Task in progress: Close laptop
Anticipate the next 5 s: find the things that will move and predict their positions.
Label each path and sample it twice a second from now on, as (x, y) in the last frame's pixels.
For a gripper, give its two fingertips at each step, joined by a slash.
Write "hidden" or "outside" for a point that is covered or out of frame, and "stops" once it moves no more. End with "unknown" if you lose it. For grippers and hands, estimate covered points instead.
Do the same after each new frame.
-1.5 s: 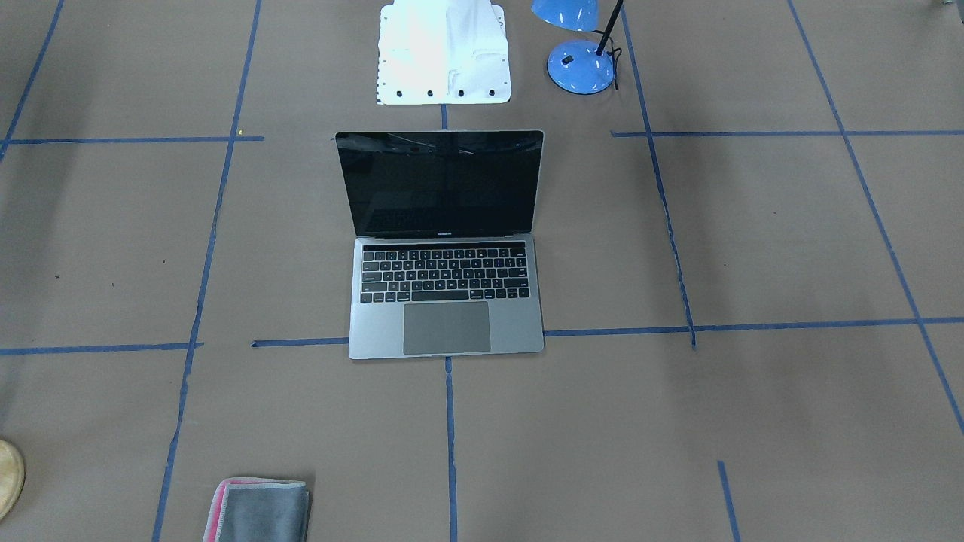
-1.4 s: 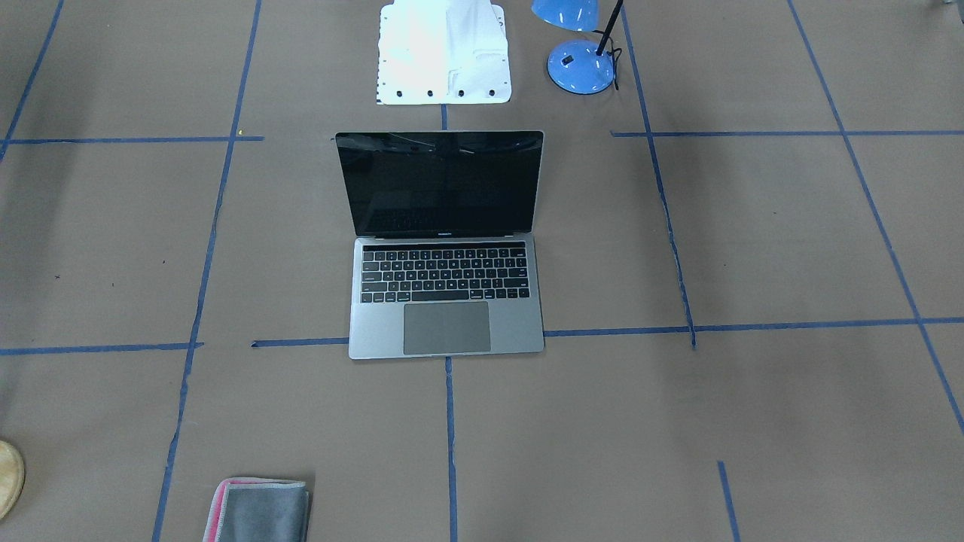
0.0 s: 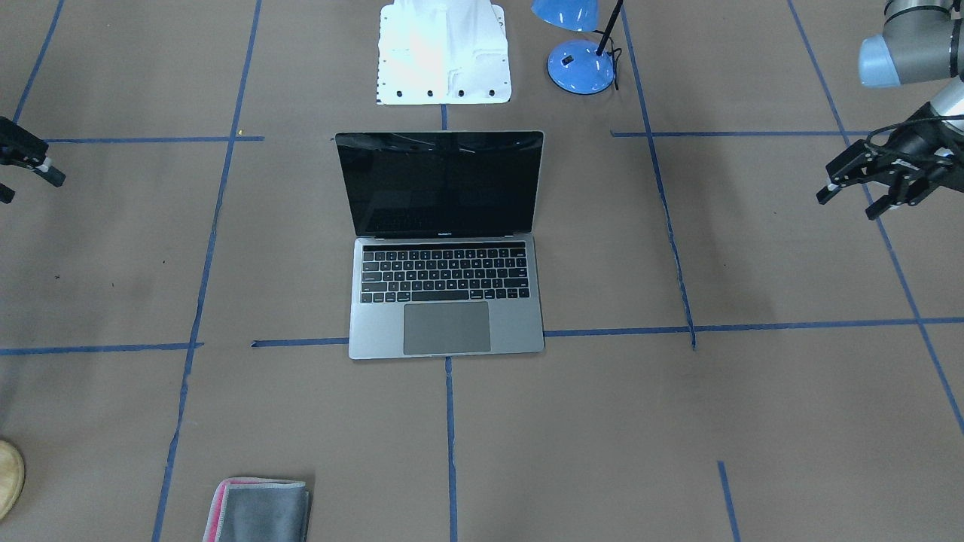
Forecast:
robot's left gripper: (867, 216)/(821, 202) (777, 200)/(737, 182) (663, 186)/(625, 161) (584, 169)/(553, 146) (542, 153)/(531, 145) (518, 145)/(517, 144) (516, 146)/(516, 146) (516, 147)/(516, 147) (516, 148)/(516, 148) (522, 158)/(521, 157) (528, 171)/(527, 171)
robot's right gripper: (61, 184)/(14, 201) (160, 165)/(123, 185) (236, 136)/(202, 160) (292, 113)/(264, 137) (339, 110)/(331, 118) (358, 111)/(358, 111) (356, 117)/(356, 117) (355, 122)/(355, 122) (351, 131)/(351, 131) (353, 142)/(353, 142) (358, 161)/(358, 161)

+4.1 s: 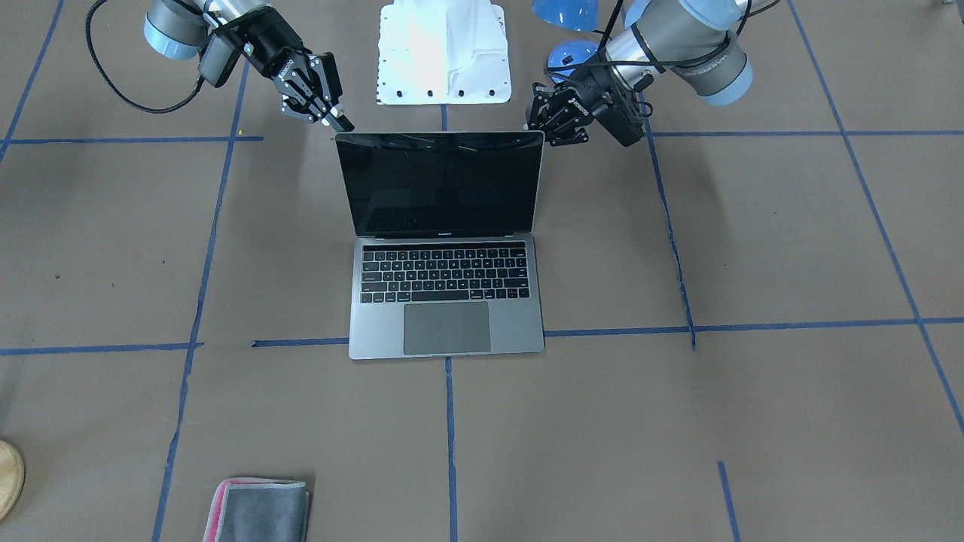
silver laptop: (443, 244) (444, 251) (444, 257) (444, 269) (444, 284) (444, 295) stops
robot's left gripper: (517, 149)/(516, 149) (523, 160)/(522, 159) (528, 173)/(528, 173) (532, 187)/(531, 187) (533, 216)/(532, 216) (534, 233)/(534, 233) (535, 262)/(535, 262) (528, 308)/(528, 307) (537, 305)/(521, 304) (580, 276)/(535, 276) (657, 213)/(602, 211)
robot's right gripper: (350, 132)/(350, 132) (356, 146)/(356, 146) (357, 163)/(357, 163) (349, 176)/(349, 176) (371, 207)/(371, 207) (380, 247)/(380, 247) (381, 283)/(381, 283) (387, 310)/(387, 310) (391, 309)/(382, 309) (380, 280)/(330, 277) (305, 248)/(244, 249)

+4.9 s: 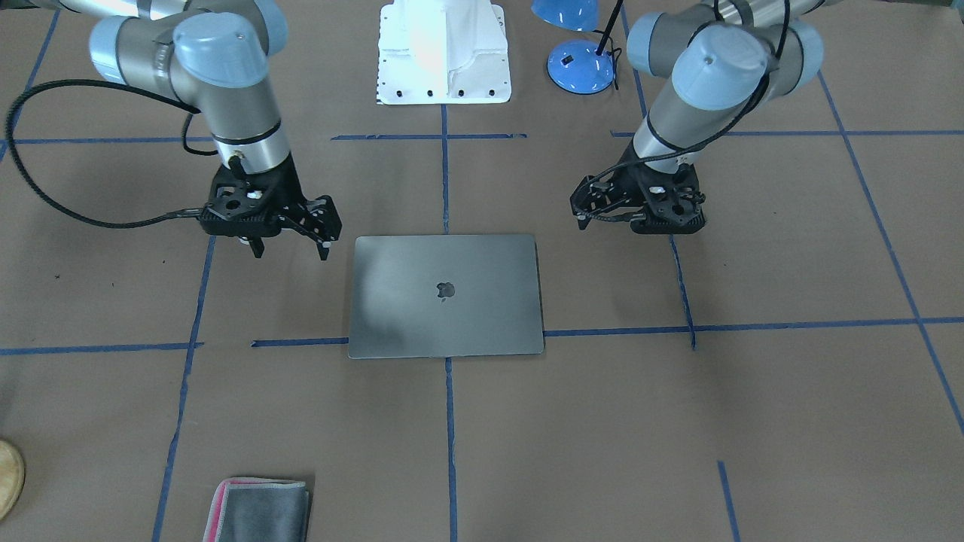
robot's left gripper: (639, 224)/(586, 224) (769, 178)/(709, 173) (928, 158)/(865, 150) outside outside outside stops
robot's right gripper: (324, 254)/(264, 253) (189, 229)/(123, 238) (9, 198)/outside outside outside stops

